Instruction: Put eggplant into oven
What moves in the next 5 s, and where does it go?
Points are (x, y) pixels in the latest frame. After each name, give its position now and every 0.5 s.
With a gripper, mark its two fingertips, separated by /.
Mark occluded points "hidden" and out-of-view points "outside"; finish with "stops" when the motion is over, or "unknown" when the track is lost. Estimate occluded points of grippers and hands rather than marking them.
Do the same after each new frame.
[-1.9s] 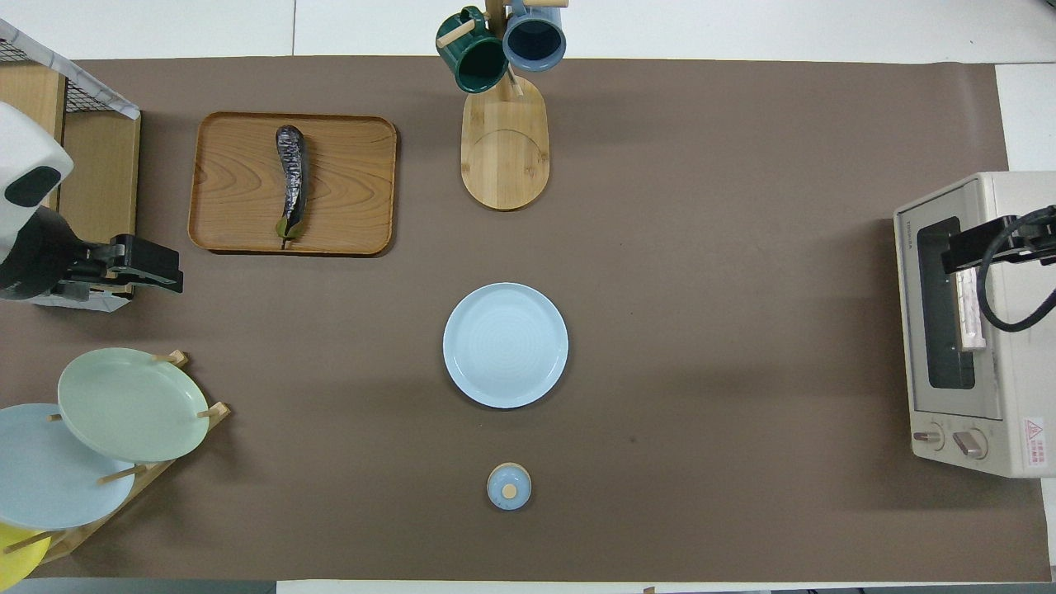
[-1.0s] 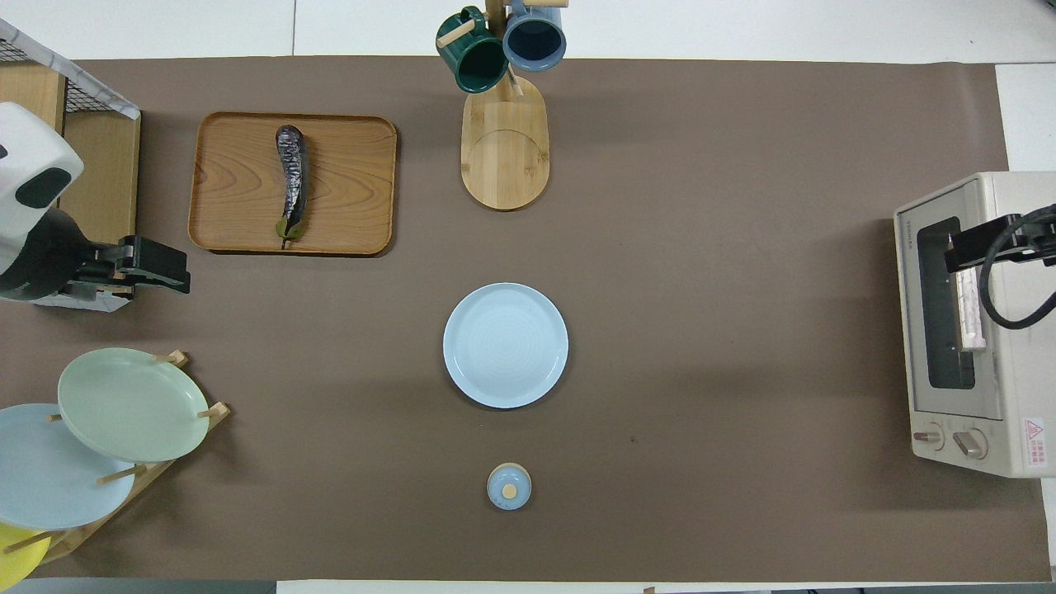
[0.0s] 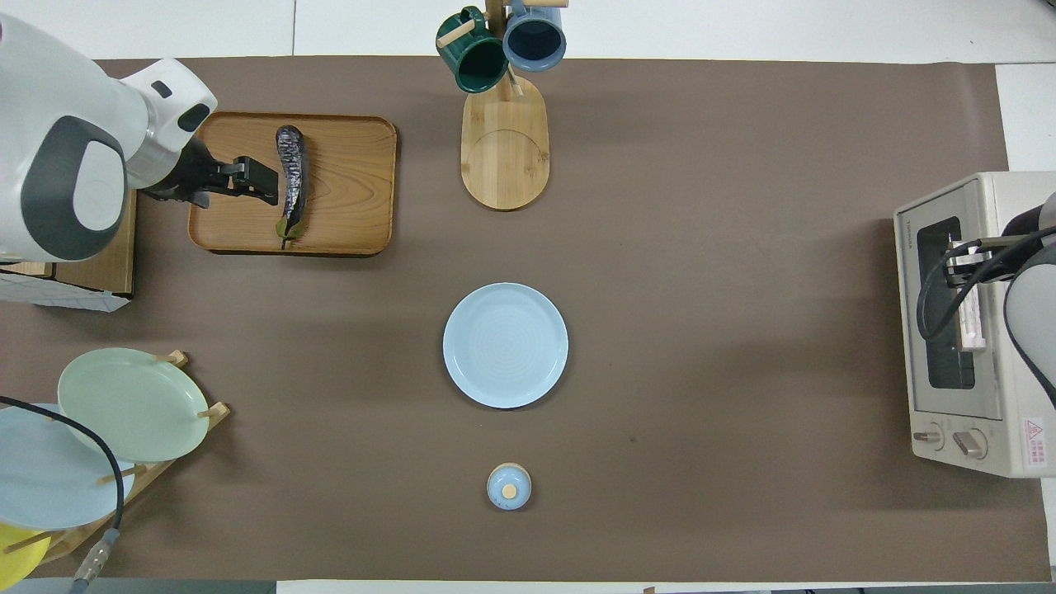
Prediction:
dark purple eggplant: (292, 182) (292, 182) (291, 181) (287, 180) (275, 181) (357, 239) (461, 311) (493, 340) stops
oven door with glass window: (949, 300) (949, 300) (948, 300) (946, 300) (911, 303) (865, 307) (857, 309) stops
robot's left gripper: (268, 193)/(203, 197) (312, 187)/(256, 187) (319, 191)/(264, 187) (297, 194)/(281, 193) (272, 187)/(255, 189) (374, 248)/(355, 251) (494, 323)/(476, 324) (502, 347)/(486, 347) (511, 341)/(474, 342) (387, 261)/(319, 266) (242, 226)/(166, 231)
robot's right gripper: (952, 279)/(952, 279) (963, 283)/(962, 283) (963, 294)/(962, 294) (955, 294)/(954, 294) (844, 299)/(844, 299) (798, 302)/(798, 302) (785, 297)/(785, 297) (721, 280)/(717, 280) (719, 279)/(691, 281) (631, 278)/(602, 279) (460, 325)/(429, 326)

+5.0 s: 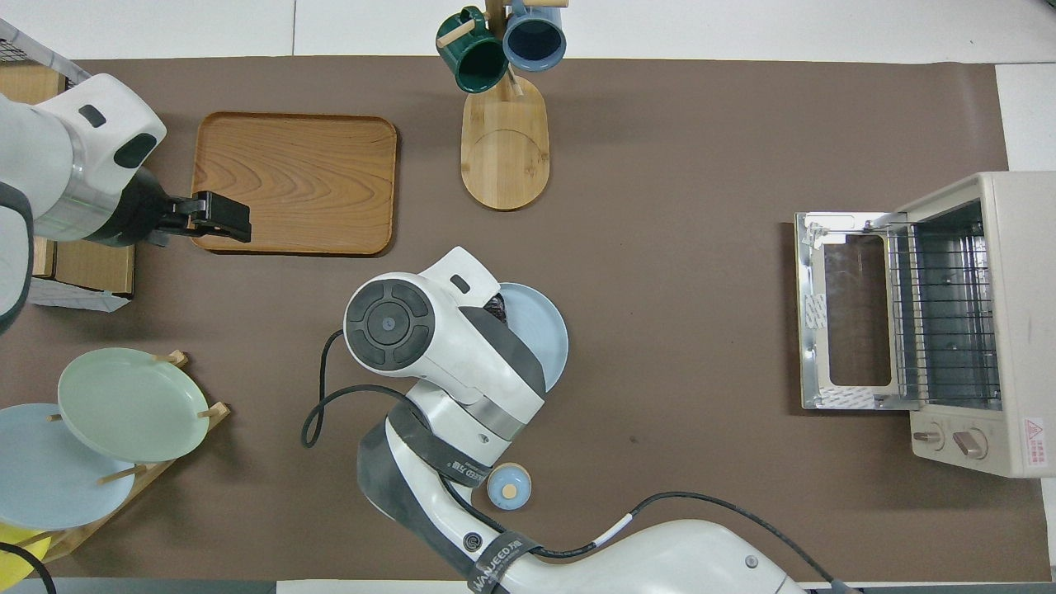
dark purple eggplant: (498, 345) hidden (498, 345) (507, 349) (557, 317) hidden hidden hidden hidden hidden hidden
light blue plate: (505, 345) (505, 345) (505, 345) (514, 349) (564, 321) (674, 272) (894, 263) (952, 277) (929, 286) (935, 294) hidden
robot's left gripper: (240, 228)/(164, 232) (217, 269)/(135, 274) (199, 282)/(112, 286) (181, 277)/(91, 281) (177, 275)/(87, 279) (167, 273)/(77, 279) stops
robot's right gripper: (459, 326)/(428, 326) (468, 334)/(436, 335) (470, 353)/(438, 355) (459, 357)/(455, 357) (507, 329)/(505, 329) (677, 262)/(675, 263) (816, 285)/(815, 285) (858, 297)/(856, 298) (873, 312)/(872, 313) (888, 321)/(869, 325) (844, 300)/(826, 304)

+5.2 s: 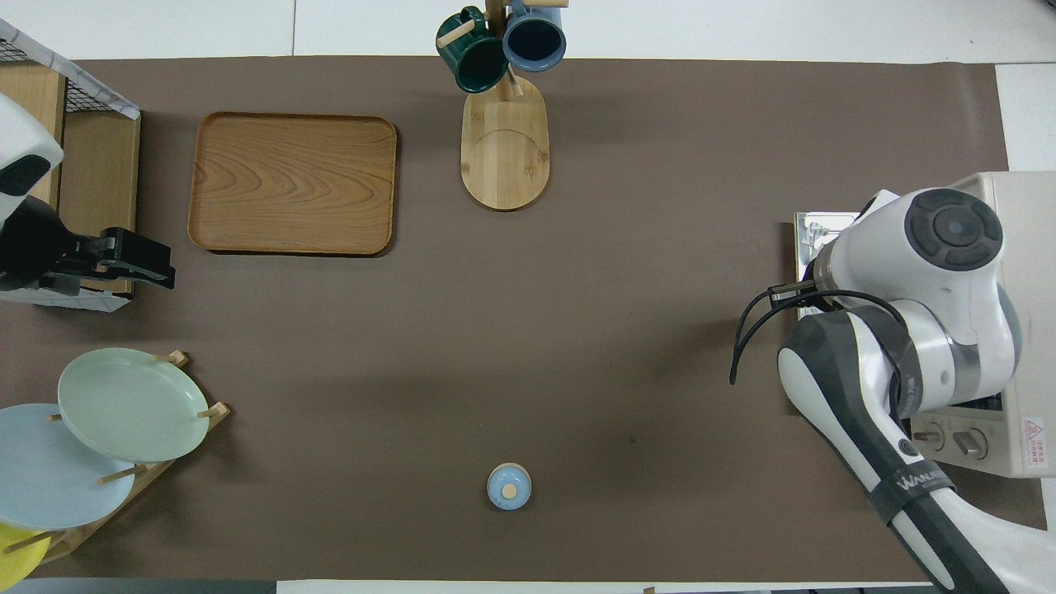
oven door with glass window: (853, 310) (853, 310) (856, 309) (874, 307) (920, 302) (948, 300) stops
robot's right gripper: (799, 300)/(798, 300) (784, 309)/(784, 309) (789, 311)/(788, 311) (814, 307)/(813, 307) (923, 299)/(922, 299) (983, 300)/(976, 302) (983, 275)/(976, 276) (970, 274)/(931, 283) (1009, 268)/(927, 284) (1020, 268)/(935, 277) (1020, 261)/(936, 269)

